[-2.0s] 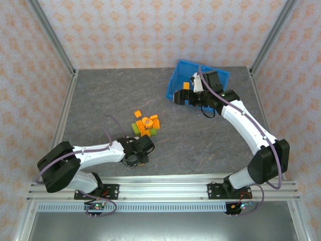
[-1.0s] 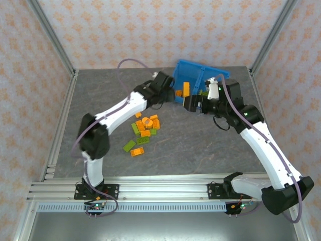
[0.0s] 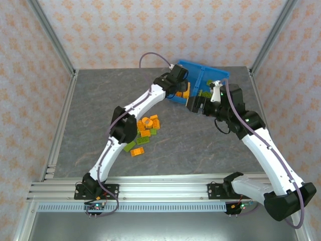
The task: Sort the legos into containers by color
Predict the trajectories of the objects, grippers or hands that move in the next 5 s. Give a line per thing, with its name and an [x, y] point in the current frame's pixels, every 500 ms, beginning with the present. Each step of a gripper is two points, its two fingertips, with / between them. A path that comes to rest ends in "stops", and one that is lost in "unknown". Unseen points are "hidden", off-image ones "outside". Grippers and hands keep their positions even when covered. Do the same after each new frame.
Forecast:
rectangular orange brick: [137, 152] hidden hidden hidden hidden hidden hidden hidden hidden [176, 88] [176, 88]
robot's left gripper: [175, 84]/[183, 84] [147, 110]/[157, 110] [129, 150]/[146, 148] [131, 154]/[146, 151] [133, 153]/[143, 151] [152, 114]/[163, 113] [176, 78]/[186, 78] [176, 74]/[189, 74] [158, 78]/[173, 78] [123, 112]/[142, 117] [124, 127]/[139, 139]
robot's right gripper: [189, 101]/[204, 104] [183, 103]/[198, 104] [170, 132]/[181, 128] [168, 133]/[180, 130] [168, 133]/[180, 130] [176, 120]/[191, 117] [188, 115]/[205, 114] [190, 116]/[206, 116] [186, 117]/[202, 117] [161, 117]/[174, 119] [156, 123]/[165, 125]

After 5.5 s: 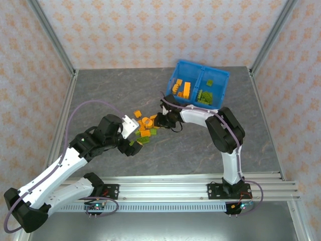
rectangular orange brick: [156, 124] [167, 93] hidden [191, 80] [191, 80] [191, 80] hidden hidden hidden [192, 79] [192, 79]
small narrow orange brick: [154, 117] [154, 117] [154, 117] [154, 117] [154, 117] [153, 118] hidden hidden hidden [185, 84] [185, 84]
robot's left gripper: [127, 129]/[140, 144] [128, 130]/[141, 145] [128, 130]/[140, 145] [126, 129]/[139, 143] [121, 126]/[136, 140] [120, 126]/[135, 140] [120, 126]/[135, 140] [122, 127]/[136, 142] [122, 127]/[136, 142] [118, 125]/[134, 137] [123, 129]/[136, 127]
robot's right gripper: [156, 125]/[160, 126] [167, 97]/[171, 98] [185, 73]/[189, 74] [184, 72]/[192, 74] [153, 109]/[163, 110] [149, 115]/[162, 121] [154, 119]/[159, 122] [161, 115]/[163, 115] [182, 70]/[184, 71] [179, 73]/[187, 75] [178, 75]/[195, 79]

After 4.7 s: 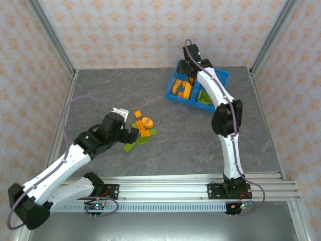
long green brick: [136, 129] [136, 129] [136, 129] hidden hidden [193, 78] hidden [214, 101] [214, 101] [214, 101] hidden
robot's left gripper: [116, 124]/[135, 130] [128, 129]/[139, 125] [133, 129]/[141, 126] [132, 133]/[136, 131] [145, 106]/[148, 105] [199, 82]/[202, 82] [207, 87]/[213, 89] [193, 86]/[203, 88] [121, 102]/[137, 102] [102, 127]/[121, 137] [116, 129]/[131, 143]
robot's right gripper: [180, 69]/[189, 71] [173, 92]/[189, 92] [171, 110]/[185, 108] [170, 111]/[184, 110] [171, 110]/[184, 109] [201, 102]/[219, 105] [207, 105]/[226, 109] [204, 107]/[222, 110] [161, 123]/[176, 118] [143, 126]/[153, 120] [147, 122]/[152, 120]

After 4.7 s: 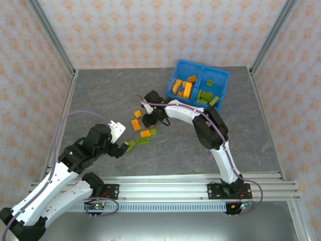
robot's left gripper: [109, 129]/[125, 142] [119, 129]/[133, 144] [119, 129]/[133, 144] [112, 123]/[130, 132] [124, 120]/[142, 118] [134, 125]/[144, 122] [135, 125]/[141, 123] [134, 127]/[138, 125] [152, 103]/[155, 102] [179, 79]/[183, 79] [177, 76]/[186, 77]
robot's right gripper: [146, 124]/[152, 121] [154, 105]/[160, 104] [182, 70]/[187, 71] [180, 74]/[188, 76] [184, 74]/[196, 77] [175, 103]/[190, 103] [174, 105]/[188, 105] [174, 105]/[189, 106] [177, 105]/[192, 106] [187, 106]/[203, 108] [188, 107]/[203, 109]

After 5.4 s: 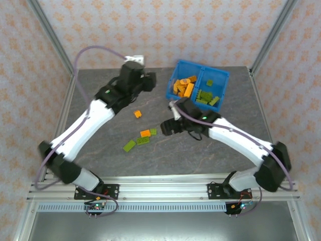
small square green brick: [153, 132] [153, 131] [154, 130] [157, 126] [191, 90] [209, 83] hidden hidden hidden hidden hidden
robot's left gripper: [141, 75]/[153, 75] [111, 116]/[130, 126] [115, 132]/[128, 148] [121, 133]/[132, 151] [124, 129]/[135, 147] [125, 120]/[139, 136] [123, 118]/[141, 123] [134, 133]/[149, 131] [134, 141]/[151, 138] [137, 142]/[149, 140] [142, 138]/[151, 137]
robot's right gripper: [164, 127]/[179, 122] [153, 140]/[160, 128] [154, 135]/[156, 130] [159, 129]/[161, 126] [190, 94]/[193, 94] [208, 87]/[211, 88] [209, 82]/[216, 87] [187, 87]/[202, 94] [183, 96]/[199, 100] stops

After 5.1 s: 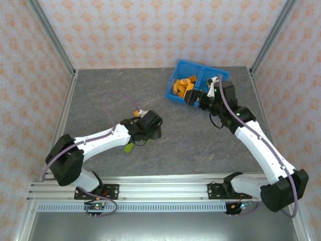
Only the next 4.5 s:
long green brick: [147, 139] hidden hidden hidden hidden hidden [208, 98] stops
robot's left gripper: [148, 132]/[157, 132] [139, 133]/[158, 133] [142, 139]/[154, 139] [157, 124]/[167, 124] [197, 92]/[207, 94] [203, 82]/[218, 87] [164, 77]/[182, 78] [102, 110]/[123, 112] [99, 122]/[119, 132] [116, 132]/[130, 147]
robot's right gripper: [187, 95]/[203, 99] [191, 96]/[207, 100] [191, 96]/[207, 101] [188, 110]/[203, 113] [201, 116]/[217, 119] [202, 116]/[219, 120] [194, 116]/[210, 118] [154, 135]/[166, 124] [146, 139]/[151, 127] [145, 135]/[147, 131]

